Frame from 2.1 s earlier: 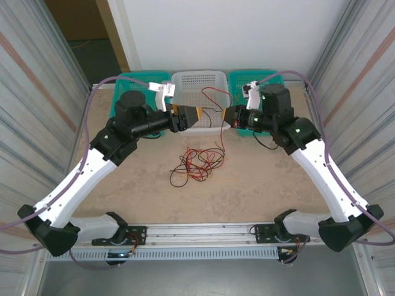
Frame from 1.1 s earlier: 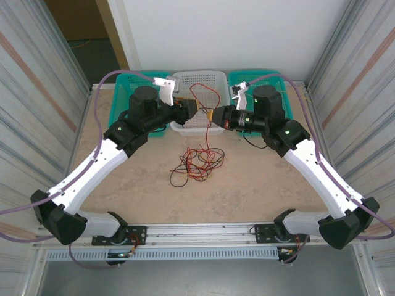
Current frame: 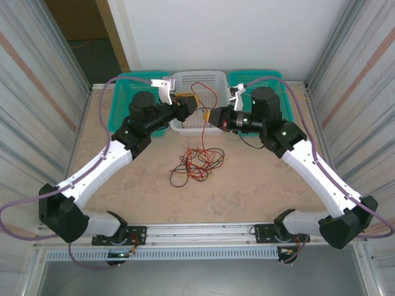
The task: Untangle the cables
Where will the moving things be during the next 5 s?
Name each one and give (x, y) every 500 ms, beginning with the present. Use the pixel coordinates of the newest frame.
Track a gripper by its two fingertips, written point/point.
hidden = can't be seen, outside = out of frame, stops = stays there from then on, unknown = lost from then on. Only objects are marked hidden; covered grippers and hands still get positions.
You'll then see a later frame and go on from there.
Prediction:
red cable: (204, 107) (202, 107) (201, 113) (174, 99) (147, 85) (145, 94) (149, 112) stops
black cable: (194, 164) (194, 164) (194, 164) (194, 164) (194, 164) (194, 164) (194, 164) (194, 164) (194, 164) (194, 164) (197, 155)
black cable: (186, 170) (186, 170) (186, 170) (186, 170) (186, 170) (186, 170) (186, 170) (186, 170) (186, 170) (186, 170) (187, 162)
robot's left gripper: (191, 95)/(198, 97) (193, 96)/(194, 96) (181, 114)/(181, 114) (139, 96)/(139, 96) (118, 70)/(118, 70) (128, 86)/(133, 83) (120, 115)/(132, 110) (173, 152)/(181, 149) (177, 163)/(184, 157) (183, 159)/(185, 156) (191, 144)/(191, 143)
robot's right gripper: (205, 117)/(205, 117) (201, 117)/(202, 118) (222, 107)/(223, 108) (226, 108)/(236, 112) (222, 122)/(232, 124) (223, 124)/(233, 127) (201, 152)/(213, 153) (205, 146)/(212, 147) (213, 150)/(221, 152) (213, 149)/(221, 150) (207, 144)/(217, 146)

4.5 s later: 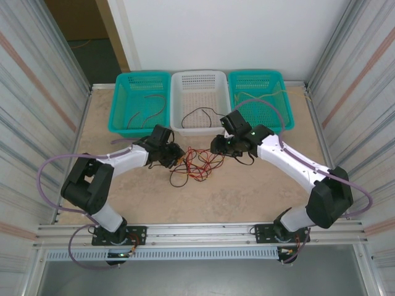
black cable: (194, 164) (197, 155) (199, 148) (188, 136) (196, 131) (195, 126) (196, 126) (196, 126) (193, 128) (193, 127) (197, 128)
black cable: (209, 162) (211, 160) (210, 161) (217, 167) (217, 171) stops
black cable: (186, 170) (187, 162) (188, 160) (188, 162) (180, 168) stops
red cable: (202, 165) (202, 168) (200, 171) (201, 173) (196, 181) stops
red cable: (199, 162) (199, 164) (199, 166) (201, 168) (201, 172) stops
robot's left gripper: (183, 159)/(185, 156) (191, 143)/(191, 143) (192, 132)/(192, 132) (176, 119)/(176, 119) (179, 113)/(179, 113) (182, 107)/(183, 107) (185, 107)/(185, 107) (181, 108)/(181, 108) (179, 112)/(179, 112) (179, 115)/(180, 115) (162, 135)/(172, 132)
robot's right gripper: (213, 149)/(221, 150) (207, 144)/(216, 146) (198, 148)/(207, 150) (219, 148)/(229, 152) (214, 141)/(224, 143) (218, 117)/(225, 122) (211, 110)/(215, 116) (207, 115)/(212, 122) (204, 115)/(209, 122) (202, 121)/(203, 123) (210, 110)/(211, 110)

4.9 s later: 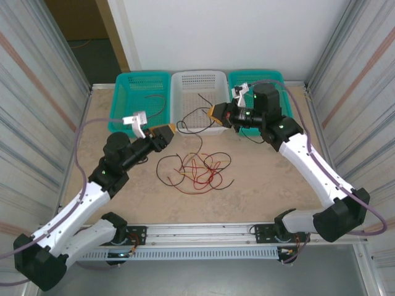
black cable: (195, 126) (207, 136) (202, 117) (198, 91) (197, 90) (197, 107) stops
yellow cable: (196, 166) (196, 166) (196, 166) (196, 166) (196, 166) (196, 166) (196, 166) (196, 166) (196, 166) (196, 165) (198, 156)
robot's left gripper: (167, 126)/(174, 126) (173, 131)/(183, 127) (170, 143)/(180, 137) (160, 150)/(170, 143) (155, 154)/(166, 147) (156, 158)/(167, 152) (160, 165)/(168, 159) (158, 171)/(166, 165) (159, 172)/(166, 165) (158, 171)/(166, 165) (171, 158)/(179, 152)
robot's right gripper: (208, 113)/(209, 114) (210, 114)/(211, 114) (209, 98)/(210, 98) (208, 48)/(208, 48) (201, 94)/(209, 94) (204, 111)/(216, 111) (196, 164)/(208, 164) (196, 156)/(206, 157) (204, 157)/(211, 156) (204, 161)/(206, 161) (204, 144)/(204, 144)

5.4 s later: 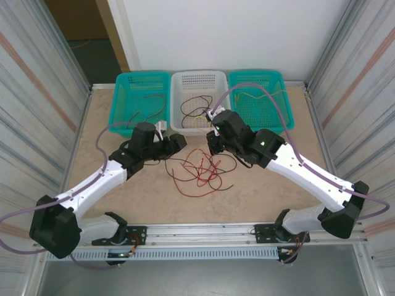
yellow cable: (201, 138) (202, 133) (203, 129) (206, 130) (217, 128) (216, 128) (215, 129) (215, 129) (213, 123) (203, 114) (205, 119)
black cable: (184, 168) (183, 167) (184, 165) (183, 170) (197, 183) (198, 179) (199, 176) (200, 173) (202, 174) (205, 180) (207, 182)
robot's left gripper: (180, 148)/(188, 143) (188, 151)/(198, 147) (195, 143)/(204, 142) (201, 145)/(202, 145) (199, 150)/(199, 150) (200, 143)/(200, 143) (202, 138)/(202, 138) (202, 135)/(202, 135) (198, 127)/(198, 127) (189, 120)/(189, 120) (190, 127)/(190, 127)
robot's right gripper: (211, 135)/(211, 135) (210, 133)/(211, 133) (211, 132)/(211, 131) (217, 127)/(218, 127) (252, 109)/(252, 109) (234, 111)/(250, 111) (211, 147)/(225, 150) (208, 148)/(214, 150) (211, 155)/(212, 156) (222, 153)/(231, 160) (226, 113)/(238, 115)

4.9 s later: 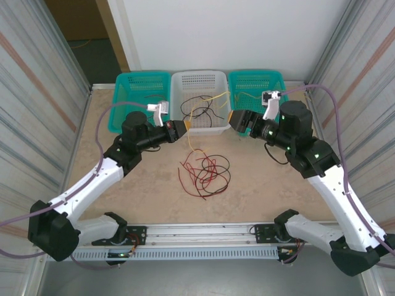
yellow cable: (206, 117) (205, 126) (222, 117) (239, 108) (251, 102) (255, 101) (252, 97) (248, 95) stops
robot's left gripper: (190, 125)/(190, 125) (194, 130)/(194, 130) (197, 133)/(197, 133) (214, 141)/(218, 145) (191, 135)/(202, 138) (185, 143)/(196, 144) (180, 146)/(191, 146) (175, 152)/(185, 150) (171, 162)/(180, 159) (168, 160)/(177, 157) (170, 157)/(178, 154)
robot's right gripper: (230, 115)/(243, 118) (210, 108)/(219, 110) (227, 95)/(227, 95) (238, 88)/(239, 88) (280, 56)/(280, 56) (276, 59)/(276, 60) (266, 67)/(274, 75) (261, 83)/(271, 91) (228, 159)/(241, 162) (224, 165)/(234, 166) (227, 162)/(227, 162)

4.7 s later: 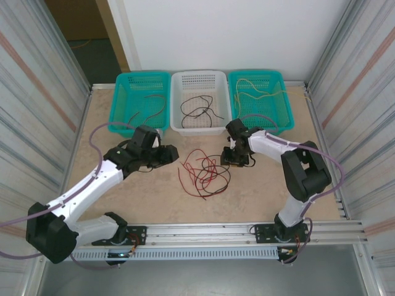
black cable: (215, 173) (213, 168) (210, 152) (209, 142) (205, 133) (207, 128) (207, 129) (207, 131) (208, 133) (208, 136) (201, 133)
black cable: (207, 182) (207, 182) (208, 177) (210, 169) (206, 174) (197, 182) stops
red cable: (202, 183) (202, 183) (203, 183) (204, 183) (204, 183) (205, 181) (209, 178) stops
red cable: (200, 168) (198, 168) (197, 160) (202, 156) (198, 174) (187, 189) (185, 192) stops
robot's left gripper: (169, 159)/(178, 155) (169, 155)/(178, 152) (184, 142)/(193, 142) (190, 137)/(201, 137) (187, 145)/(197, 145) (168, 144)/(180, 141) (185, 121)/(191, 120) (194, 119)/(196, 119) (195, 125)/(196, 125) (200, 157)/(200, 157) (175, 133)/(175, 133)
robot's right gripper: (224, 164)/(231, 165) (225, 157)/(225, 157) (218, 132)/(218, 132) (219, 130)/(219, 130) (223, 124)/(223, 124) (225, 116)/(225, 116) (222, 115)/(222, 115) (221, 114)/(222, 114) (222, 111)/(223, 111) (216, 108)/(216, 108) (208, 119)/(208, 119)

